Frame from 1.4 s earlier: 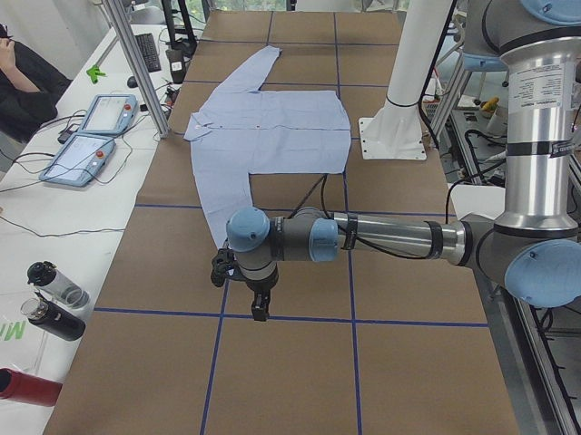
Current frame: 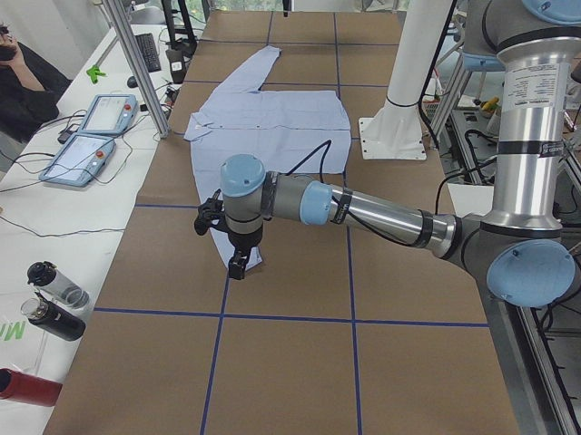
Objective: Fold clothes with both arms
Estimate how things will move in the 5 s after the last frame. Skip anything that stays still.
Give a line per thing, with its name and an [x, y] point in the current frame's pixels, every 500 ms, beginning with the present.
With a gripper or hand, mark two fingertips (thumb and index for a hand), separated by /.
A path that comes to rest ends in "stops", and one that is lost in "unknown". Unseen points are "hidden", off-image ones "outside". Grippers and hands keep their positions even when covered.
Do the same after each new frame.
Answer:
human hand: [2, 40]/[7, 34] [1, 40]/[6, 34] [1, 40]/[5, 34] [1, 40]/[4, 34] [1, 40]/[4, 34] [1, 40]/[4, 34] [39, 55]/[45, 53] [82, 72]/[91, 74] [92, 79]/[101, 81] [97, 85]/[107, 85] [102, 90]/[112, 89]
robot's left gripper: [241, 277]/[253, 248] [235, 268]/[248, 240] [229, 263]/[243, 235] stops
robot's right gripper: [288, 18]/[288, 11] [285, 26]/[285, 20] [280, 40]/[280, 34] [278, 47]/[279, 40] [279, 49]/[280, 42] [280, 51]/[281, 46] stops

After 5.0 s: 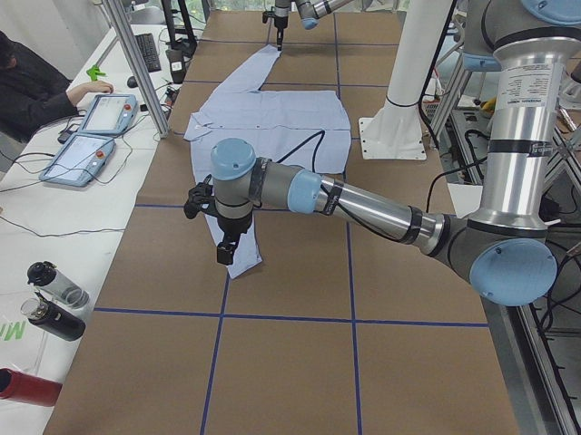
human hand: [103, 91]/[113, 89] [93, 83]/[102, 80] [83, 76]/[92, 70] [74, 69]/[81, 61] [71, 62]/[78, 55] [69, 57]/[76, 50] [68, 57]/[75, 50] stops

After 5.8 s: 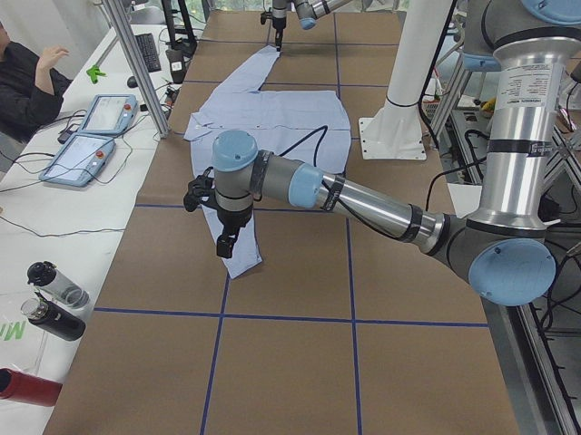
human hand: [61, 57]/[69, 52] [54, 57]/[63, 52] [44, 54]/[52, 48] [27, 48]/[33, 42] [10, 43]/[14, 36] [1, 45]/[5, 38] [2, 56]/[7, 49] [10, 59]/[16, 54] [19, 58]/[27, 56] [28, 58]/[38, 58] [32, 58]/[42, 59]
robot's left gripper: [228, 256]/[241, 228] [228, 255]/[241, 227] [228, 254]/[241, 226] [228, 253]/[241, 225] [228, 253]/[241, 226] [229, 257]/[242, 229] [231, 262]/[243, 234] stops
robot's right gripper: [280, 52]/[281, 49] [281, 52]/[281, 49] [280, 51]/[280, 51] [274, 43]/[274, 43] [261, 39]/[261, 39] [246, 60]/[246, 60] [236, 82]/[236, 81] [238, 102]/[238, 102] [242, 130]/[242, 130] [250, 144]/[246, 138] [255, 142]/[247, 130]

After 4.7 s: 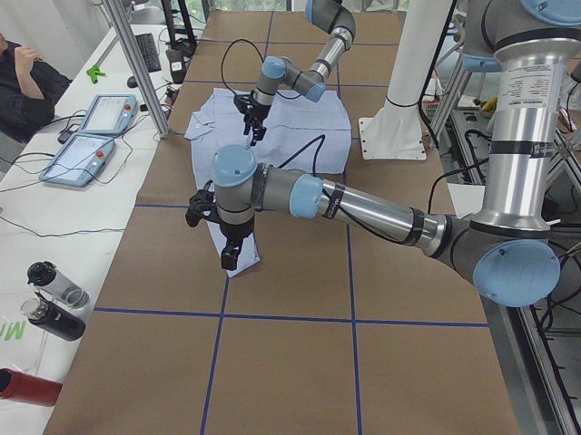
robot's left gripper: [232, 267]/[244, 238] [231, 262]/[239, 233] [236, 253]/[238, 226] [248, 257]/[246, 231] [254, 272]/[249, 249] [252, 271]/[248, 250] [250, 268]/[247, 252] [250, 267]/[247, 253] [249, 268]/[246, 256] [249, 269]/[247, 258] [249, 267]/[247, 261]
robot's right gripper: [253, 146]/[246, 136] [256, 134]/[249, 122] [263, 102]/[258, 90] [268, 73]/[264, 61] [273, 53]/[267, 42] stops

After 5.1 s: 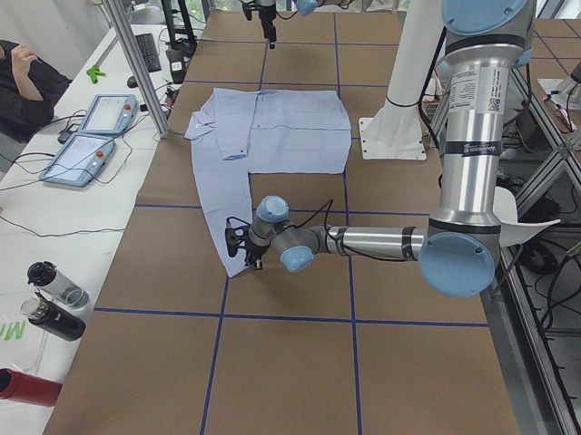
light blue shirt: [259, 149] [260, 146] [261, 144] [265, 137] [268, 132] stops
human hand: [28, 60]/[36, 56] [28, 60]/[37, 57] [28, 61]/[37, 57] [28, 60]/[37, 57] [28, 60]/[38, 56] [30, 61]/[39, 57] [32, 61]/[42, 57] [36, 61]/[46, 57] stops
robot's left gripper: [248, 265]/[248, 261] [248, 249]/[248, 249] [239, 194]/[239, 193] [242, 131]/[242, 131] [245, 83]/[245, 83] [247, 84]/[247, 84] [265, 92]/[265, 92] [272, 92]/[272, 92] [272, 86]/[272, 86] [268, 91]/[268, 91] [279, 92]/[282, 84]

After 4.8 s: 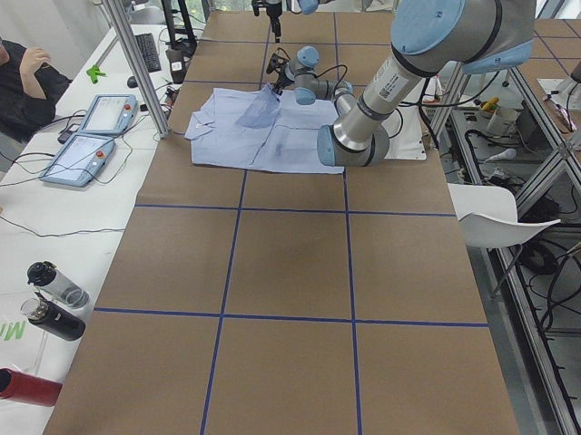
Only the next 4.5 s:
robot's left gripper: [275, 91]/[276, 88] [282, 94]/[290, 80] [275, 97]/[283, 82] [263, 119]/[270, 103] [271, 137]/[278, 121] [282, 150]/[288, 132] [285, 154]/[291, 136] stops
robot's right gripper: [279, 43]/[276, 33] [278, 42]/[275, 33] [276, 42]/[273, 33] [277, 50]/[275, 42] [291, 65]/[290, 59] [310, 86]/[310, 78] [325, 94]/[326, 85] [330, 95]/[331, 85] [332, 97]/[332, 87] [334, 97]/[334, 90]

